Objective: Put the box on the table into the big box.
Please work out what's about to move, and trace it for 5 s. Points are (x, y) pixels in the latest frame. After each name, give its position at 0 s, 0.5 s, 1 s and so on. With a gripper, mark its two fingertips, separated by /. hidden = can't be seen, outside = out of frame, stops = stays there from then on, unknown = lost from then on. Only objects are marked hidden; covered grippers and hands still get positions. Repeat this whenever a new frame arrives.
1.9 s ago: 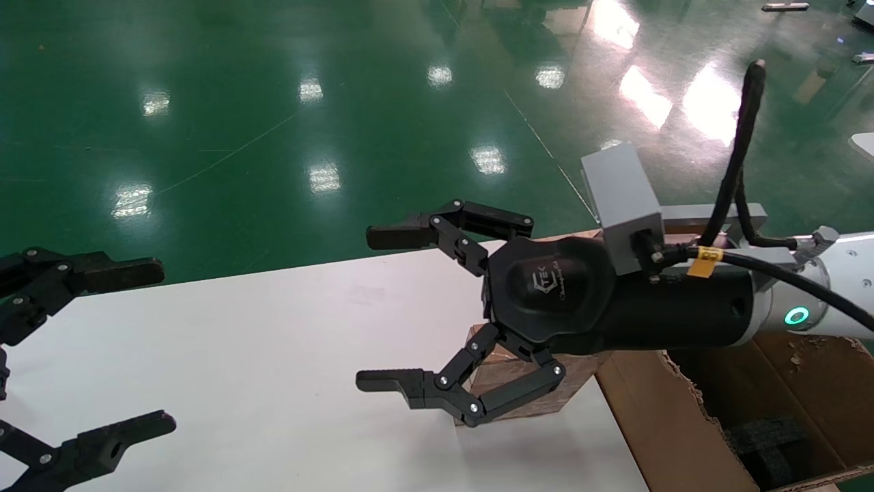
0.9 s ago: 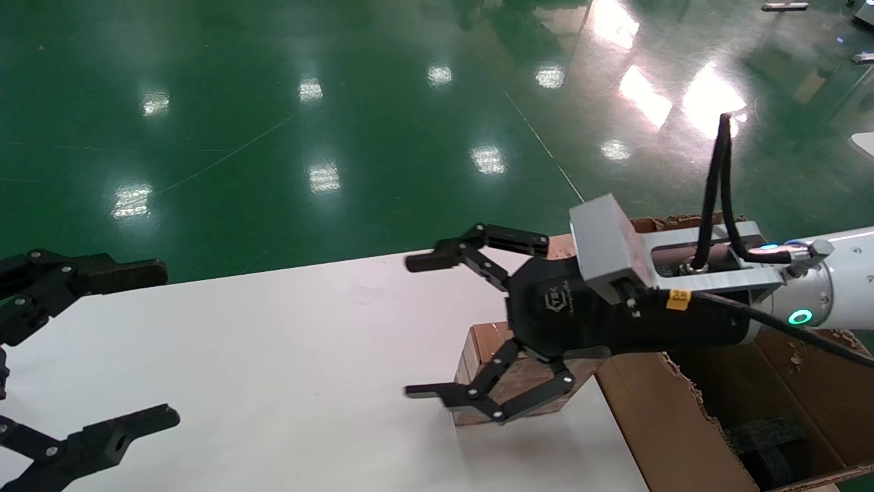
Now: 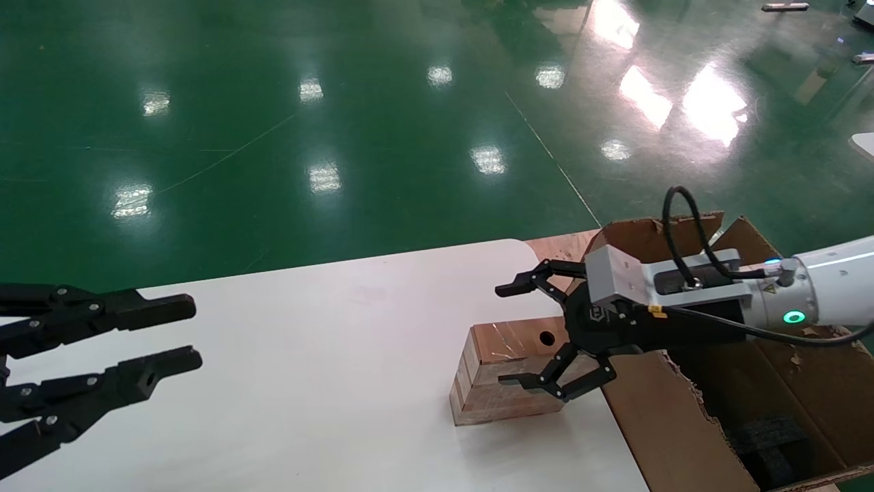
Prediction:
small brown cardboard box with a hole: (527, 369) (527, 369) (527, 369) (527, 369) (527, 369) (527, 369) (527, 368) (527, 367) (530, 316) (538, 191) (769, 176)
robot's left gripper: (106, 366)/(103, 312) (110, 344)/(109, 331) (110, 340)/(109, 334) (110, 340)/(109, 334) (110, 340)/(109, 334) (110, 340)/(109, 334) (109, 345)/(108, 329) (104, 369)/(101, 309) (88, 401)/(84, 290) (77, 415)/(73, 282) (76, 416)/(73, 282)
robot's right gripper: (498, 372)/(495, 303) (518, 385)/(513, 319) (525, 382)/(518, 316) (515, 376)/(509, 311) (525, 376)/(520, 313) (531, 375)/(527, 313) (530, 374)/(527, 312) (527, 371)/(524, 317) (518, 345)/(517, 311) (577, 179)/(583, 154) (764, 169)/(779, 153)

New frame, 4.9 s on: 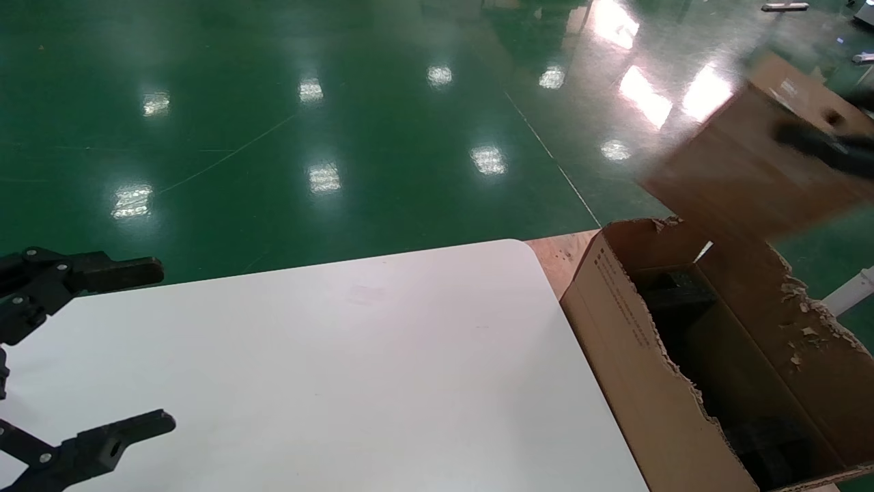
small brown cardboard box with a hole: (770, 157) (764, 252) (770, 300) (786, 329) (785, 341) (782, 349) (786, 355) (781, 362) (772, 362) (767, 358) (767, 354)
robot's right gripper: (745, 151)/(760, 133) (766, 221)/(782, 210) (774, 259)/(791, 252) (800, 287)/(818, 281) (801, 297)/(819, 291) (794, 310)/(813, 305) (793, 322)/(812, 318) (786, 336)/(805, 332) (773, 336)/(792, 333) (755, 292)/(773, 288) (765, 308)/(783, 304)

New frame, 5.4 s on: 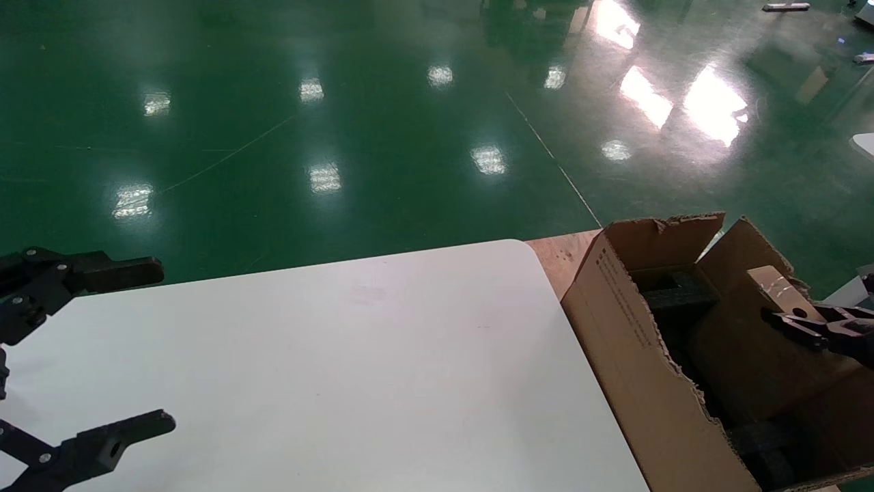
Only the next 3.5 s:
small brown cardboard box with a hole: (766, 350) (742, 363) (717, 376) (714, 379) stops
robot's right gripper: (767, 315)/(785, 311) (769, 322)/(789, 317) (765, 324)/(797, 316) (724, 276)/(765, 260) (660, 176)/(701, 144) (634, 142)/(674, 103) (566, 158)/(599, 120) (486, 180)/(512, 135)

